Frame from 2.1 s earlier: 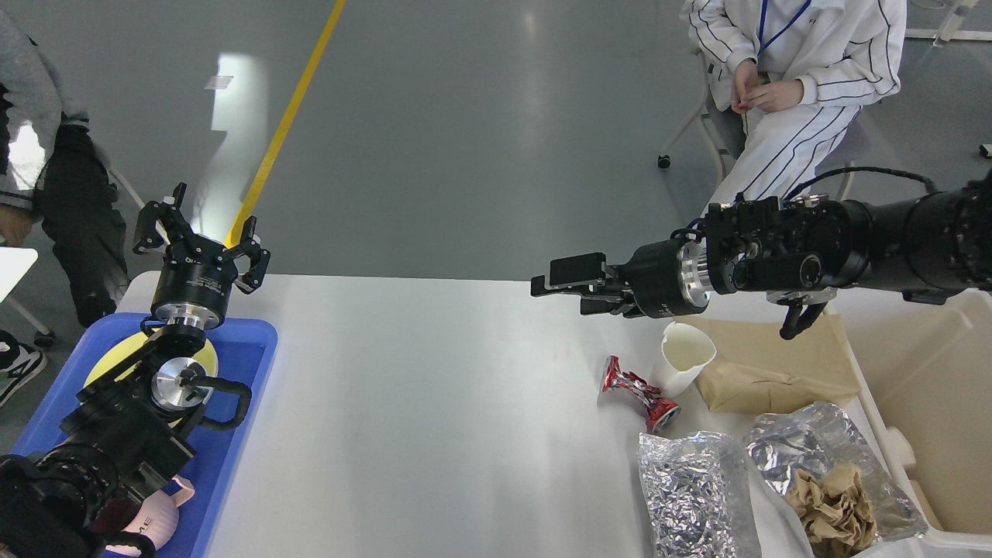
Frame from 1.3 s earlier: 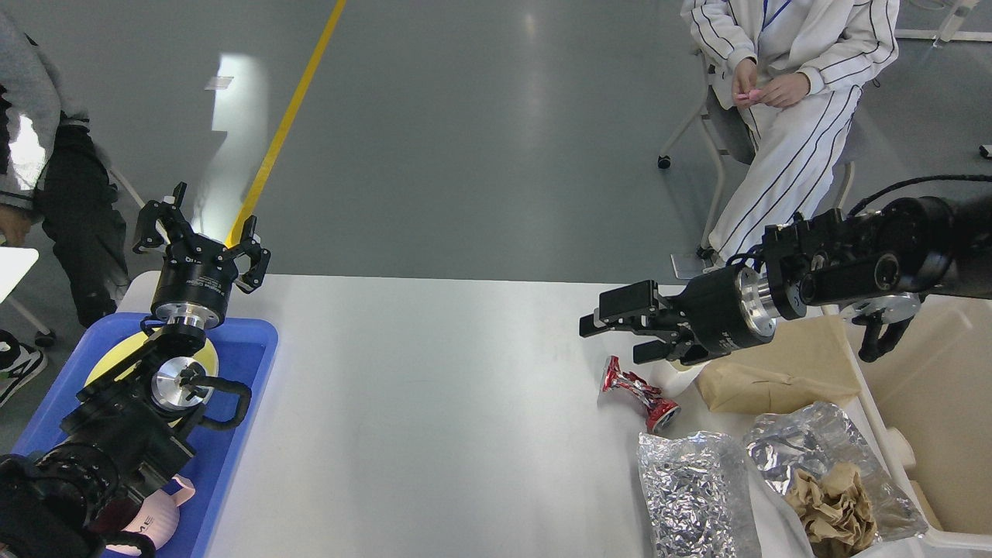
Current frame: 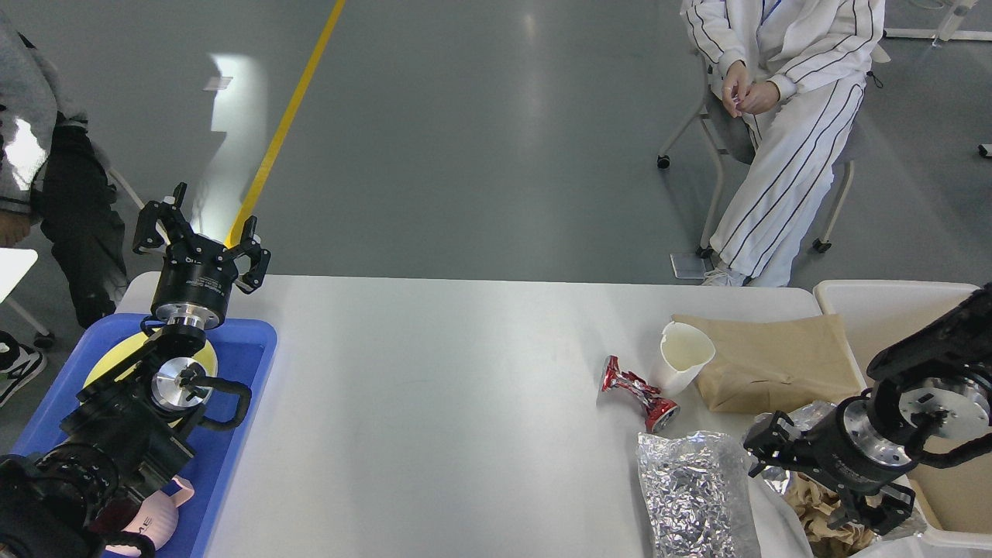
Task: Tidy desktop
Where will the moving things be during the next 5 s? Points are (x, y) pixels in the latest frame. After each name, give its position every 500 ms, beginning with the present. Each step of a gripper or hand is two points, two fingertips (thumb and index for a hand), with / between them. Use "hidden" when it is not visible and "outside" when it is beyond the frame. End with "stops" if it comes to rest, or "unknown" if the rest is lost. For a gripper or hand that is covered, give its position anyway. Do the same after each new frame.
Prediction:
brown paper bag: (770, 364) (770, 364) (770, 364) (770, 363) (768, 359) (767, 355) (780, 343) (812, 302) (769, 254) (692, 280) (871, 305)
foil tray: (831, 477) (831, 477) (831, 477) (827, 477) (815, 476) (805, 472) (800, 465) stops
crumpled brown paper: (831, 507) (831, 507) (831, 507) (825, 505) (808, 499) (795, 491) (789, 484) stops
hand of person in white on the left: (742, 98)/(735, 115) (747, 100)/(743, 119) (746, 104)/(744, 123) (748, 103)/(747, 122) (755, 95)/(755, 115) (761, 90)/(760, 112) (762, 90)/(760, 113) (759, 92)/(758, 114) (760, 92)/(758, 114) (765, 89)/(761, 113) (754, 94)/(750, 114)
hand of person in dark clothes: (25, 231)/(12, 245) outside outside outside outside outside outside outside outside (38, 235)/(69, 242) (56, 233)/(74, 239)
robot's right gripper: (752, 476)/(825, 521) (737, 393)/(799, 439) (734, 334)/(764, 394) (738, 333)/(750, 392) (733, 350)/(738, 389) (736, 367)/(736, 367) (736, 358)/(736, 358) (800, 322)/(800, 322) (761, 242)/(761, 242) (687, 314)/(687, 314) (914, 343)/(914, 343)

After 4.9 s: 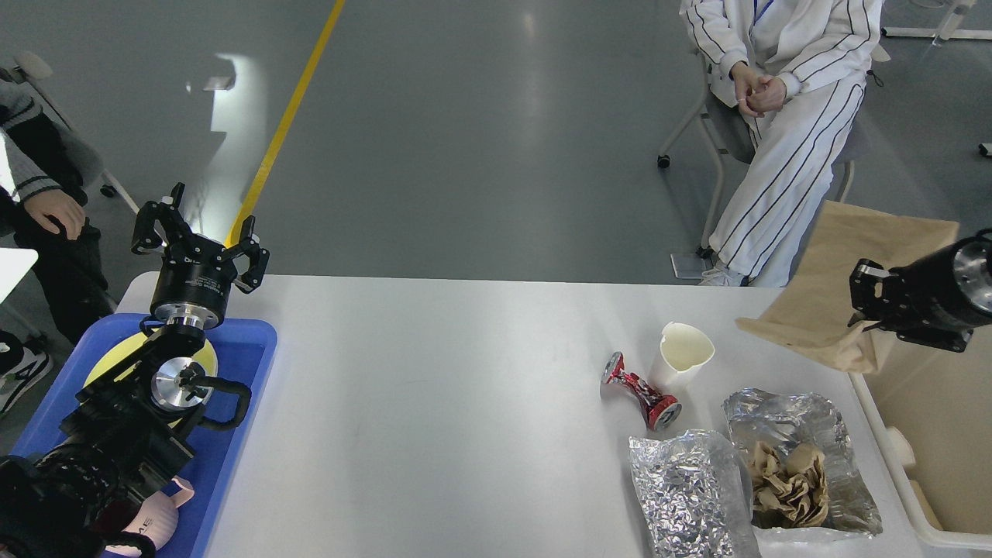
brown paper bag: (851, 287) (962, 388) (956, 421) (918, 441) stops
robot's right gripper: (866, 328)/(866, 328) outside (984, 402)/outside (978, 393)/outside (954, 272)/outside (820, 175)/(867, 219) (667, 303)/(734, 326) (679, 345)/(749, 361) (711, 338)/(771, 364) (687, 355)/(744, 382) (688, 366)/(722, 384)

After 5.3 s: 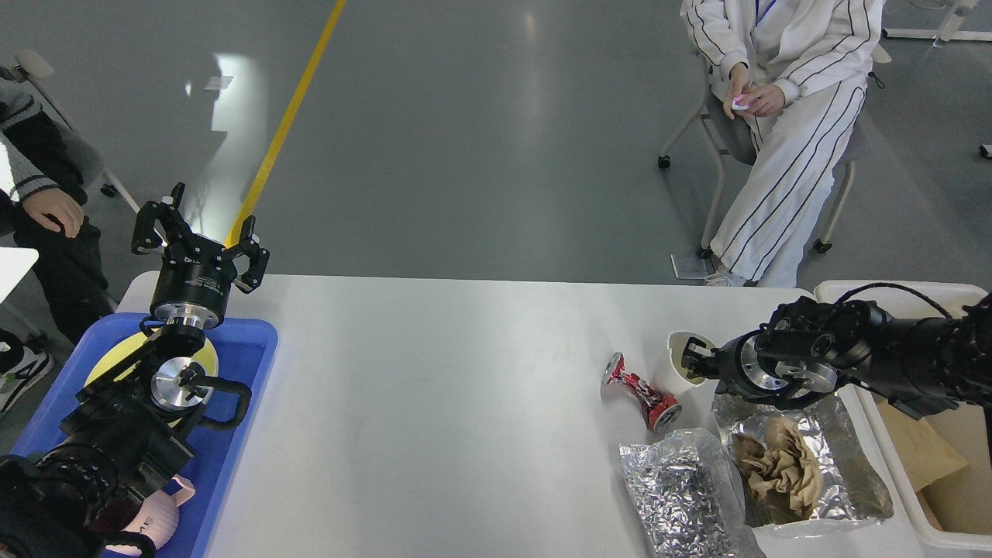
white paper cup: (684, 363) (688, 367) (709, 349) (729, 319) (723, 303) (870, 303) hidden hidden (894, 439) hidden hidden
foil tray: (800, 456) (793, 444) (789, 438) stops
robot's right gripper: (702, 380)/(703, 381) (702, 380)/(702, 380) (721, 359)/(721, 359) (748, 321)/(748, 321) (725, 302)/(725, 302) (901, 309)/(901, 309) outside outside outside (887, 188)/(934, 235) (656, 274)/(727, 296)

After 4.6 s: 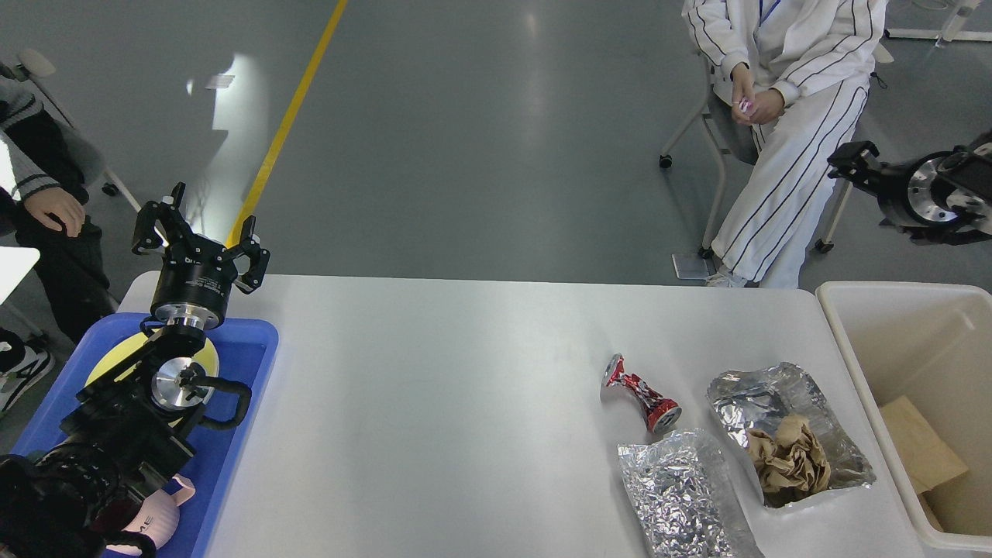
foil tray: (787, 434) (787, 434) (787, 434) (787, 434) (785, 436) (779, 441) (778, 429) (793, 409) (826, 383) (730, 275) (613, 288)
crumpled brown paper: (787, 456) (787, 456) (787, 456) (787, 456) (785, 455) (779, 454) (771, 439) (779, 416) (812, 391) (729, 291) (607, 308)
hand of person in white on the left: (749, 102)/(742, 119) (749, 102)/(742, 119) (744, 102)/(738, 119) (747, 102)/(741, 120) (748, 102)/(742, 121) (746, 101)/(740, 120) (744, 101)/(738, 119) (746, 101)/(739, 119) (746, 101)/(739, 119) (754, 98)/(749, 116) (769, 99)/(764, 121)
hand of person in white on the right: (753, 101)/(746, 115) (753, 101)/(746, 115) (749, 101)/(741, 115) (751, 101)/(743, 116) (751, 101)/(743, 117) (750, 102)/(741, 118) (749, 101)/(740, 116) (750, 101)/(741, 116) (750, 101)/(741, 116) (759, 99)/(751, 115) (774, 102)/(766, 118)
robot's right gripper: (839, 174)/(888, 219) (651, 292)/(724, 311) (805, 410)/(872, 457) (823, 470)/(874, 534) (835, 472)/(867, 525) (815, 512)/(815, 512) (815, 501)/(815, 501) (844, 475)/(844, 475) (882, 454)/(882, 454) (821, 320)/(821, 320) (701, 274)/(701, 274)

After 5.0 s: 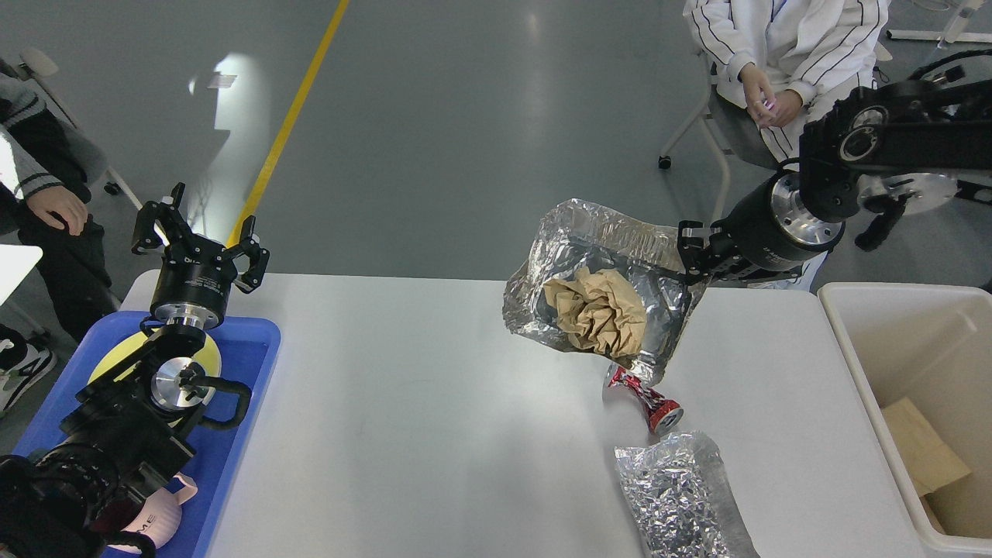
foil tray: (603, 290) (774, 315) (931, 362) (954, 432) (938, 482) (930, 481) stops
crumpled brown paper: (597, 310) (744, 315) (890, 345) (929, 409) hidden hidden hidden hidden hidden hidden hidden
hand of person in white on the left: (770, 99)/(766, 121) (770, 91)/(764, 113) (770, 79)/(763, 101) (760, 58)/(755, 78) (750, 41)/(747, 60) (745, 31)/(743, 49) (744, 32)/(742, 50) (749, 40)/(747, 57) (744, 48)/(741, 66) (715, 65)/(712, 82) (688, 74)/(683, 93)
hand of person in white on the right: (775, 102)/(767, 118) (773, 93)/(766, 108) (770, 79)/(766, 95) (757, 56)/(755, 70) (747, 36)/(749, 50) (741, 27)/(745, 41) (739, 28)/(744, 41) (744, 37)/(750, 50) (741, 45)/(749, 59) (714, 60)/(718, 75) (688, 71)/(689, 86)
robot's right gripper: (694, 279)/(694, 279) (801, 319)/(801, 319) outside outside outside (964, 377)/outside (835, 258)/(891, 300) (731, 324)/(806, 347) (692, 409)/(758, 440) (620, 376)/(681, 372) (637, 391)/(699, 395)

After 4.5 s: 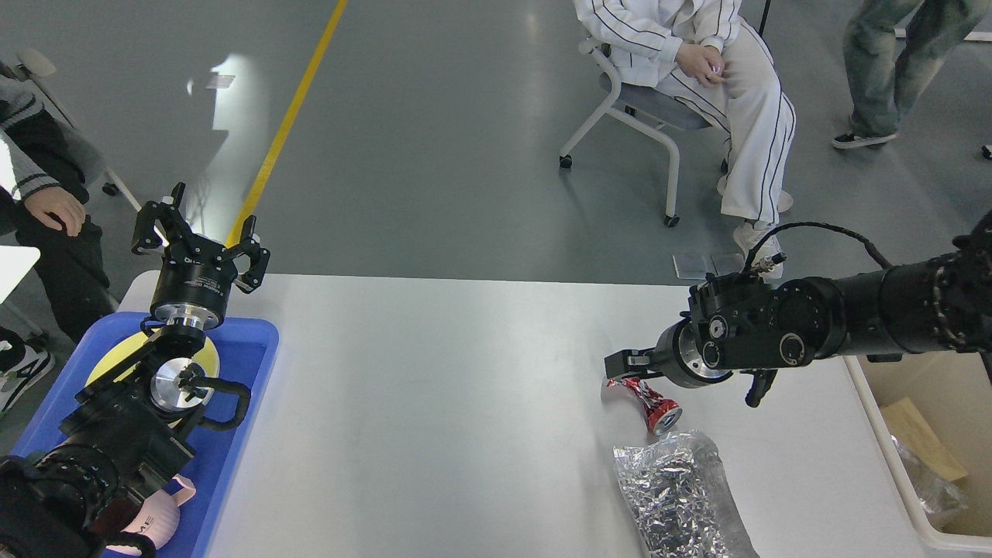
crushed red can: (640, 392) (640, 392) (640, 392) (637, 391) (629, 388) (628, 356) (628, 310) (779, 296) (928, 290) (989, 288) hidden
hand of person in white on the left: (715, 65)/(711, 82) (687, 74)/(682, 93) (660, 84)/(653, 104) (627, 88)/(621, 108) (594, 90)/(590, 110) (594, 87)/(590, 107) (603, 85)/(600, 105) (639, 79)/(635, 101) (683, 72)/(679, 94) (702, 70)/(699, 90) (699, 70)/(696, 90)
hand of person in white on the right: (713, 60)/(718, 76) (688, 72)/(688, 86) (662, 83)/(659, 96) (630, 89)/(624, 103) (600, 91)/(594, 107) (601, 89)/(595, 104) (611, 87)/(604, 102) (645, 82)/(639, 98) (685, 73)/(682, 88) (701, 68)/(701, 82) (698, 68)/(698, 82)
hand of person in dark clothes: (60, 229)/(76, 236) (45, 235)/(63, 242) (30, 241)/(49, 249) (20, 253)/(35, 268) (16, 262)/(28, 281) (17, 268)/(31, 282) (19, 276)/(36, 282) outside outside outside outside
robot's right gripper: (619, 375)/(681, 371) (637, 391)/(699, 395) (627, 398)/(678, 414) (653, 412)/(659, 414) (656, 407)/(656, 407) (672, 358)/(672, 358) (668, 325)/(668, 325) (771, 315)/(771, 315) outside outside outside

